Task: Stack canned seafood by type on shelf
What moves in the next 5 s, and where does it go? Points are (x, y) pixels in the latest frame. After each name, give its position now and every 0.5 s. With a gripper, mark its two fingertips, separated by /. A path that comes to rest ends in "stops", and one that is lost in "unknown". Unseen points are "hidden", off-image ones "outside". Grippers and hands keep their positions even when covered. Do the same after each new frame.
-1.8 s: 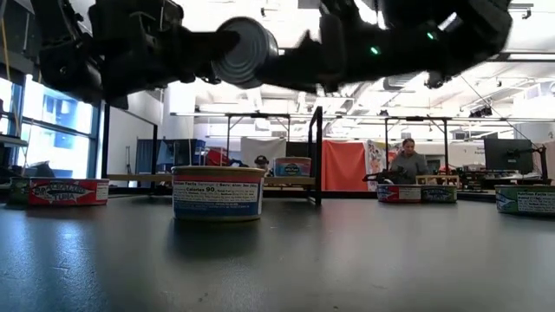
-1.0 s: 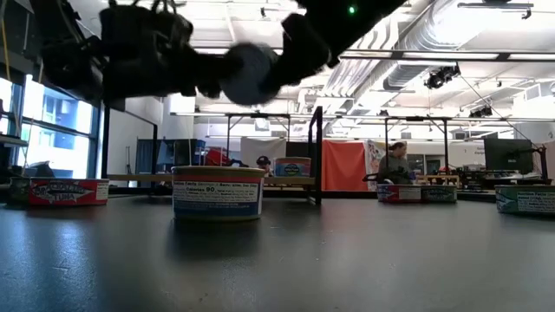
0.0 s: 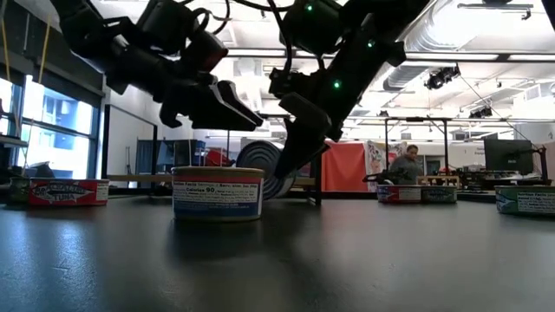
green can with silver ribbed base: (265, 170) (256, 170) (248, 171) (243, 166) (254, 136) (259, 109) (250, 103) (249, 129) (248, 147) (245, 147) (246, 152)
left gripper: (256, 128)/(264, 122) (251, 138)/(260, 133) (247, 149)/(256, 143) (245, 150)/(254, 146) (254, 117)/(259, 118) (258, 89)/(261, 93) (247, 83)/(252, 87) (243, 107)/(249, 105) (246, 124)/(254, 117) (248, 127)/(258, 120) (249, 133)/(258, 125)
right gripper: (275, 176)/(281, 177) (280, 173)/(286, 173) (285, 169)/(291, 170) (288, 166)/(293, 167) (277, 163)/(282, 165) (264, 143)/(270, 145) (257, 116)/(263, 118) (258, 132)/(265, 133) (258, 146)/(264, 147) (254, 145)/(260, 146) (257, 150)/(263, 151)

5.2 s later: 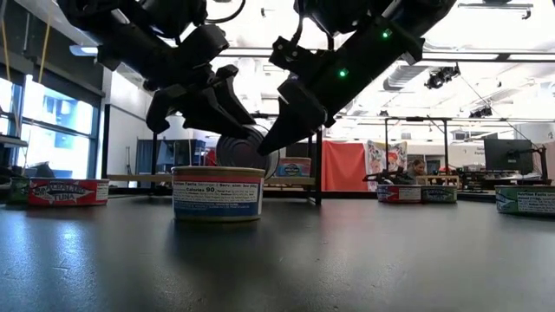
green can with silver ribbed base: (247, 154) (233, 168) (233, 151) (232, 150) (233, 161) (233, 168) stops
left gripper: (249, 135)/(258, 127) (234, 153)/(245, 142) (222, 142)/(245, 134) (214, 147)/(242, 141) (212, 159)/(237, 157) (218, 163)/(233, 165) (224, 162)/(231, 161) (221, 154)/(226, 153) (217, 131)/(220, 129) (192, 105)/(197, 101) (172, 129)/(177, 124)
right gripper: (258, 152)/(264, 153) (281, 140)/(285, 144) (311, 142)/(316, 146) (323, 143)/(327, 146) (322, 143)/(327, 146) (320, 142)/(325, 145) (321, 144)/(325, 147) (326, 151)/(331, 153) (303, 141)/(308, 143) (259, 114)/(263, 120) (264, 129)/(266, 136)

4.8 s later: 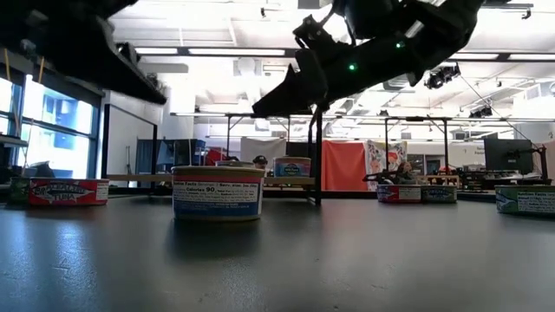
red tuna can: (68, 192) (68, 192) (68, 192) (72, 192) (83, 192) (109, 178) (133, 163) (155, 149) (167, 160) (175, 167) (172, 168)
left gripper: (162, 104)/(167, 100) (186, 167)/(192, 159) (87, 174)/(96, 167) (81, 188)/(89, 177) (87, 187)/(93, 180) (105, 165)/(111, 158) (129, 151)/(135, 145) (153, 140)/(159, 134) (164, 153)/(173, 149) (170, 162)/(182, 160) (164, 164)/(176, 162)
right gripper: (251, 107)/(253, 117) (282, 160)/(286, 164) (272, 153)/(278, 159) (270, 153)/(276, 159) (267, 151)/(273, 156) (266, 150)/(272, 155) (261, 140)/(266, 145) (255, 127)/(258, 133) (257, 131)/(261, 137) (259, 135)/(263, 141) (260, 138)/(264, 143)

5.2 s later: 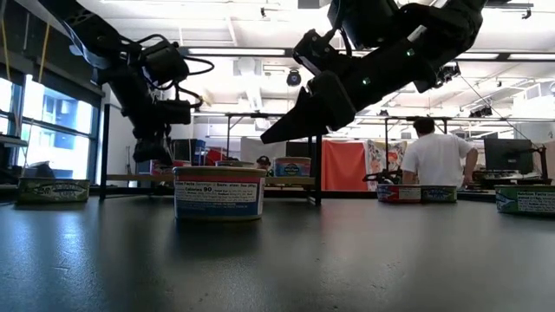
left gripper: (162, 165)/(174, 163) (176, 145)/(185, 143) (237, 134)/(241, 132) (241, 162)/(246, 160) (238, 155)/(243, 153) (222, 120)/(226, 118) (134, 112)/(141, 108) (101, 140)/(108, 135) (143, 152)/(148, 146) (149, 144)/(155, 138) (152, 136)/(158, 130)
right gripper: (260, 139)/(265, 144) (258, 134)/(263, 140) (254, 127)/(258, 133) (255, 129)/(260, 135) (257, 132)/(261, 138) (257, 131)/(261, 137) (256, 129)/(261, 136) (253, 123)/(260, 132) (249, 111)/(257, 125) stops

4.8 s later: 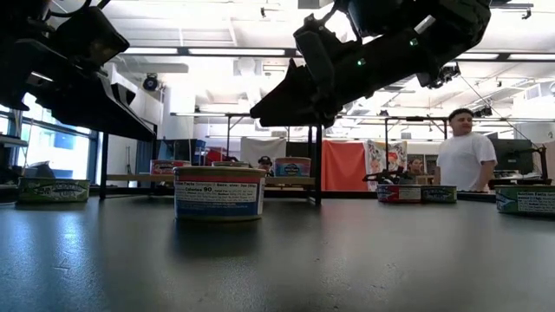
left gripper: (151, 142)/(157, 136) (154, 127)/(160, 120) (156, 121)/(161, 114) (156, 121)/(161, 114) (156, 122)/(161, 115) (156, 122)/(161, 115) (156, 123)/(161, 115) (156, 123)/(161, 115) (160, 121)/(165, 114) (155, 125)/(160, 119) outside
right gripper: (250, 113)/(259, 125) (255, 107)/(258, 122) (416, 158)/(425, 161) (473, 126)/(485, 130) (506, 100)/(519, 104) (503, 84)/(514, 88) (500, 68)/(508, 71) (473, 93)/(480, 103) (417, 141)/(422, 145) (389, 125)/(396, 135) (378, 133)/(386, 142)

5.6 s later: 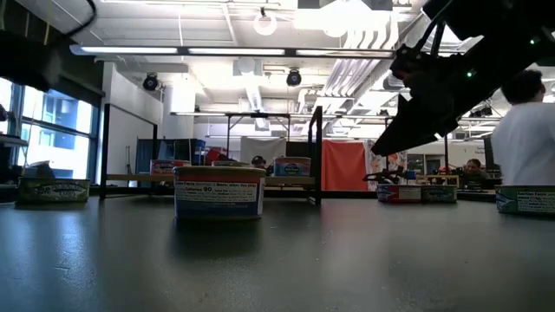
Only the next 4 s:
red tuna can: hidden hidden (0, 197) (21, 197) (82, 195) (144, 192) (151, 192) (156, 179) (149, 159)
left gripper: outside outside outside (97, 148)/(102, 143) (107, 153)/(118, 149) (116, 159)/(134, 156) (134, 193)/(148, 180) (144, 178)/(153, 167) (139, 159)/(147, 148)
right gripper: (370, 150)/(380, 156) (363, 145)/(372, 151) stops

